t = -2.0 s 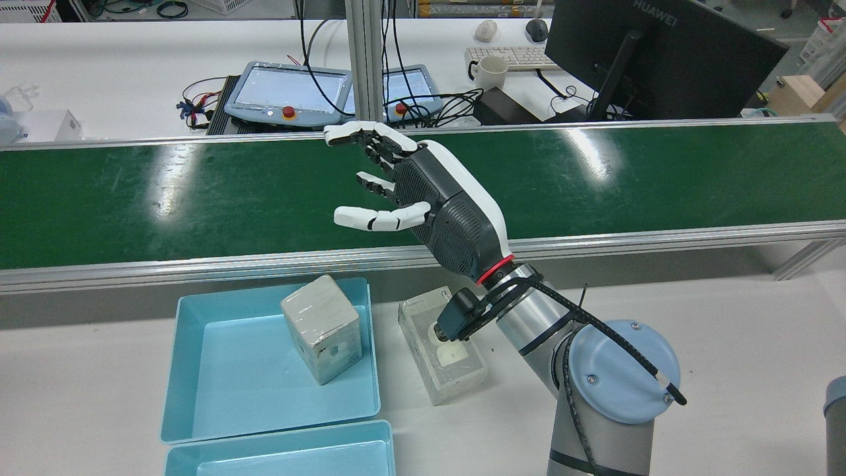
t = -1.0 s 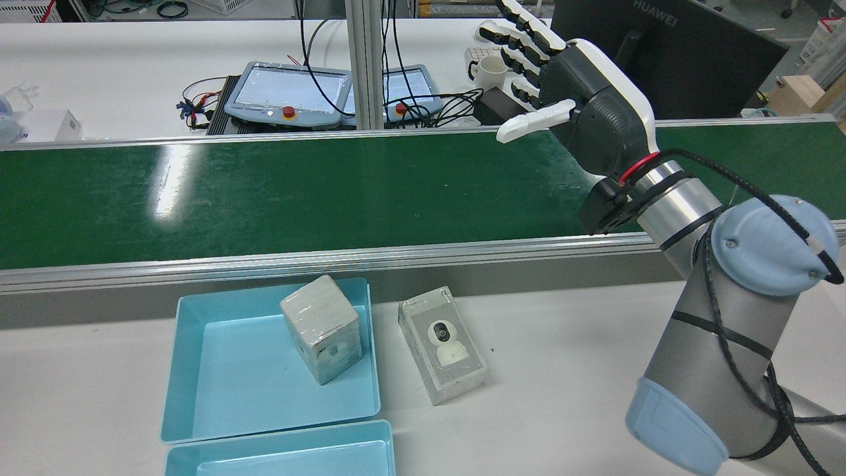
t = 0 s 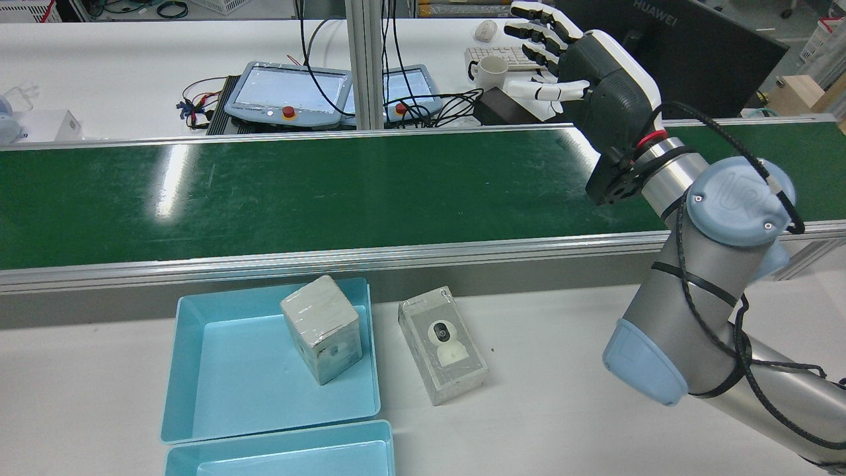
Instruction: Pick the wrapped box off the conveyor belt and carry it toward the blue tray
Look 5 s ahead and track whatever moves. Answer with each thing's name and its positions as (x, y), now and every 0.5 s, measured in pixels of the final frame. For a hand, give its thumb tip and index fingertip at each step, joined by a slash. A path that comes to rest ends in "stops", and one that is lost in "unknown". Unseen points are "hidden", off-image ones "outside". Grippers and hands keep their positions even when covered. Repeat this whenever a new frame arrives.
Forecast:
white wrapped box: hidden hidden (1, 178) (8, 174) (18, 167) (26, 161) (42, 160) (54, 159) (90, 156) (114, 155) (129, 154)
five-fingered robot hand: (505, 89)/(512, 7) (482, 89)/(485, 16) (478, 83)/(481, 10) (478, 85)/(479, 12) (480, 93)/(478, 19) (482, 99)/(477, 24) (477, 106)/(471, 33) (473, 107)/(468, 37) (471, 107)/(464, 37) (467, 112)/(462, 40) (464, 115)/(461, 41)

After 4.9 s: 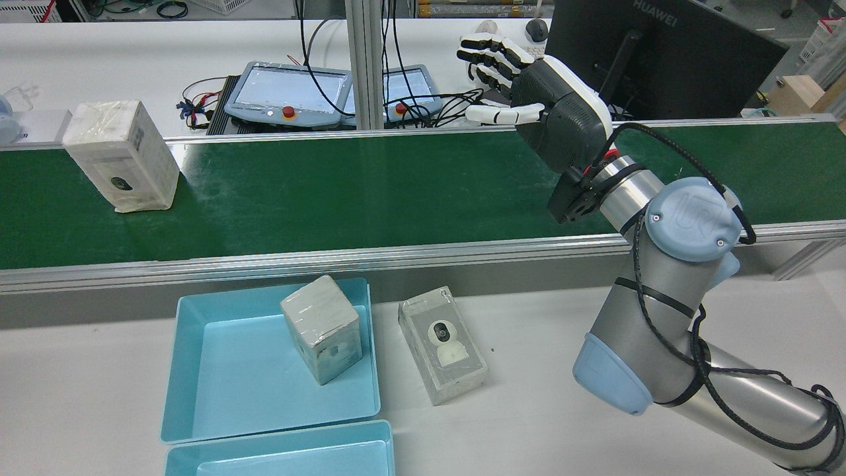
white wrapped box: (120, 155) (163, 154) (196, 152) (222, 151) (238, 150) (259, 149) (288, 148) (312, 147) (337, 146) (366, 145) (393, 144)
five-fingered robot hand: (465, 112)/(461, 41) (460, 125)/(458, 41) (463, 120)/(459, 45) (462, 110)/(460, 40) (462, 103)/(461, 35) (462, 109)/(461, 41) (461, 122)/(461, 55) (458, 129)/(459, 63) (449, 131)/(450, 68) (434, 132)/(436, 72) (425, 134)/(427, 76)

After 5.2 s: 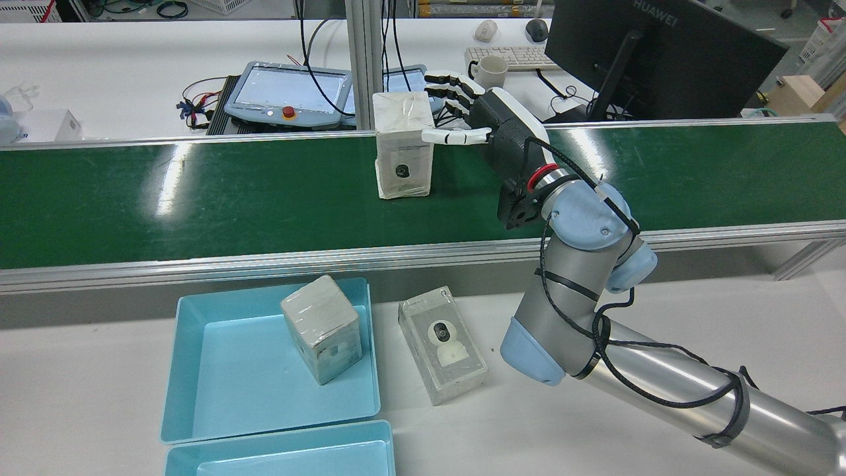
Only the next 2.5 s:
white wrapped box: (403, 144) (431, 143) (421, 141) (399, 158) (324, 255) (264, 333)
five-fingered robot hand: (423, 135)/(426, 77) (420, 136)/(422, 82) (415, 126)/(412, 78) (396, 137)/(393, 91) (318, 232)/(334, 173) (256, 308)/(287, 239)

